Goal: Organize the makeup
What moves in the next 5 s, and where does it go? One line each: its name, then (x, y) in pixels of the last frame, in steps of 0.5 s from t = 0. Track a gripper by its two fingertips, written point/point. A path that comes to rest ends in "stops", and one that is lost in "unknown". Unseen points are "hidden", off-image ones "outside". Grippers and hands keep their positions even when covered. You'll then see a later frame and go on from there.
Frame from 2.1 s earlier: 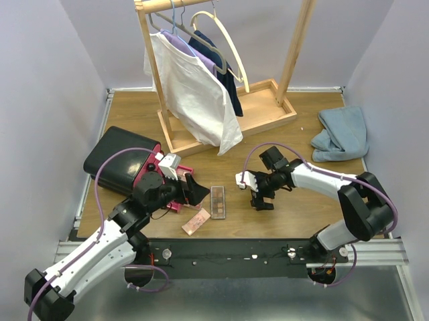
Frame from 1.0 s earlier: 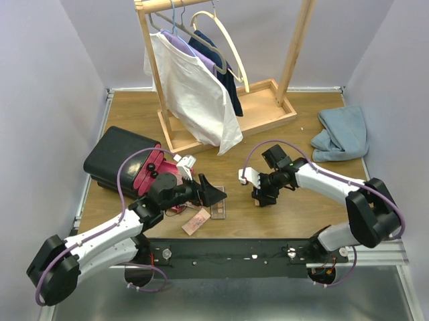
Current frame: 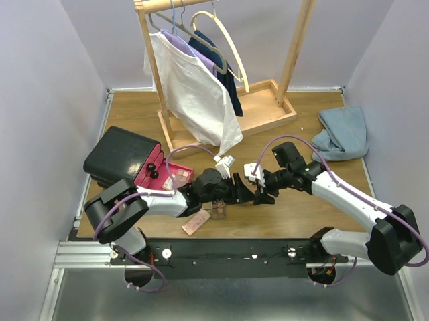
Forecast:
tan-brown makeup palette: hidden hidden (186, 180) hidden hidden hidden hidden (180, 189) stops
robot's left gripper: (250, 197)/(256, 196) (249, 194)/(251, 194) (207, 185)/(207, 185) (176, 180)/(176, 180) (172, 176)/(172, 176) (173, 180)/(174, 180) (187, 181)/(187, 181) (177, 170)/(177, 170) (163, 172)/(169, 173) (161, 168)/(177, 170) (172, 167)/(194, 169)
robot's right gripper: (253, 201)/(252, 186) (253, 202)/(252, 179) (257, 195)/(258, 171) (257, 194)/(258, 171) (257, 194)/(258, 171) (257, 194)/(258, 171) (257, 194)/(258, 171) (257, 194)/(258, 171) (257, 194)/(258, 171) (257, 194)/(258, 171) (257, 199)/(255, 176)

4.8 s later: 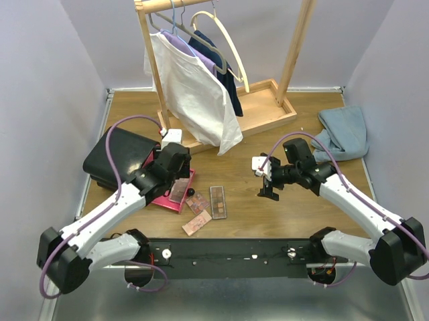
pink rectangular palette: (197, 223) (197, 223) (197, 223) (197, 223) (197, 223) (198, 223) (200, 223) (201, 223) hidden hidden (164, 189)
robot's left gripper: (168, 164)/(186, 165) (181, 180)/(201, 183) (187, 187)/(204, 189) (195, 210)/(213, 215) (192, 213)/(209, 221) (195, 216)/(211, 225) (200, 217)/(210, 223) (201, 207)/(211, 212) (174, 181)/(186, 184) (167, 175)/(178, 178) (161, 171)/(179, 174)
robot's right gripper: (257, 194)/(258, 171) (258, 215)/(249, 192) (237, 215)/(225, 195) (246, 196)/(242, 174) stops

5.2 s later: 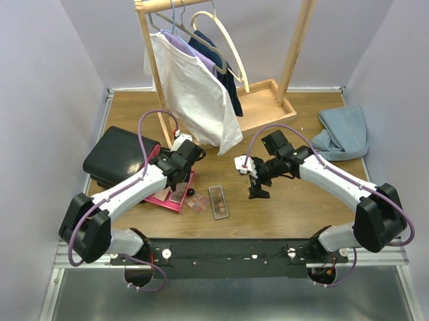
robot's left gripper: (163, 170)/(179, 173) (180, 172)/(185, 173) (176, 181)/(182, 182) (166, 181)/(186, 182) (168, 177)/(189, 177) (173, 172)/(194, 174) (162, 168)/(184, 171) (154, 171)/(176, 173) stops
robot's right gripper: (248, 197)/(244, 176) (248, 197)/(244, 176) (248, 197)/(244, 176) (249, 198)/(244, 176) (249, 198)/(244, 176) (244, 211)/(235, 190) (236, 214)/(220, 196) (232, 207)/(212, 196) (229, 205)/(209, 197) (234, 205)/(222, 199) (242, 211)/(231, 203)

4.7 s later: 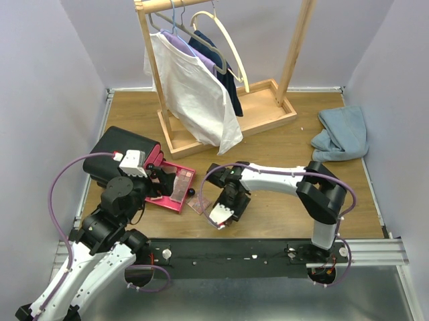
robot's left gripper: (151, 171)/(174, 173) (148, 171)/(170, 172) (142, 170)/(165, 171) (139, 173)/(162, 173) (139, 173)/(162, 173) (140, 172)/(163, 172) (141, 171)/(164, 171) (139, 172)/(162, 171) (140, 171)/(163, 171) (149, 164)/(171, 166) (200, 171)/(213, 177)
robot's right gripper: (241, 209)/(229, 202) (231, 201)/(221, 192) (200, 177)/(189, 167) (189, 179)/(178, 172) (190, 182)/(174, 172) (187, 177)/(179, 169) (194, 166)/(192, 163) (191, 170)/(189, 168) (187, 173)/(185, 170) (195, 185)/(193, 179) (236, 211)/(233, 202)

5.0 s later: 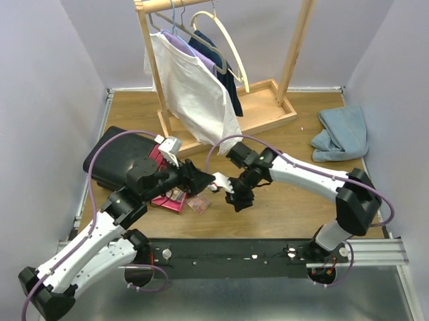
robot's left gripper: (200, 171)/(214, 177) (197, 196)/(213, 201) (195, 200)/(213, 205) (191, 196)/(211, 203) (191, 198)/(210, 207) (192, 200)/(210, 209) (194, 200)/(214, 209) (191, 197)/(211, 204) (188, 196)/(208, 204) (195, 198)/(214, 206) (199, 200)/(218, 208)
robot's right gripper: (236, 211)/(233, 202) (244, 203)/(240, 189) stops

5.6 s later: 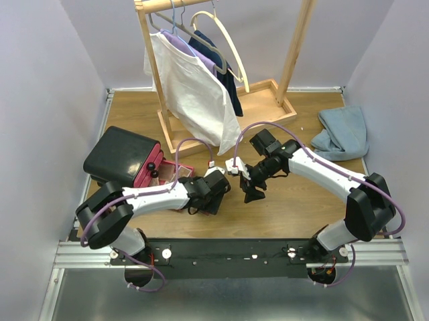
robot's left gripper: (198, 202)/(213, 208) (185, 187)/(202, 192) (166, 178)/(183, 180) (161, 175)/(183, 178) (173, 173)/(188, 174) (186, 181)/(193, 182) (182, 183)/(194, 185) (177, 181)/(194, 182) (171, 179)/(191, 180) (171, 176)/(192, 177) (191, 179)/(202, 180)

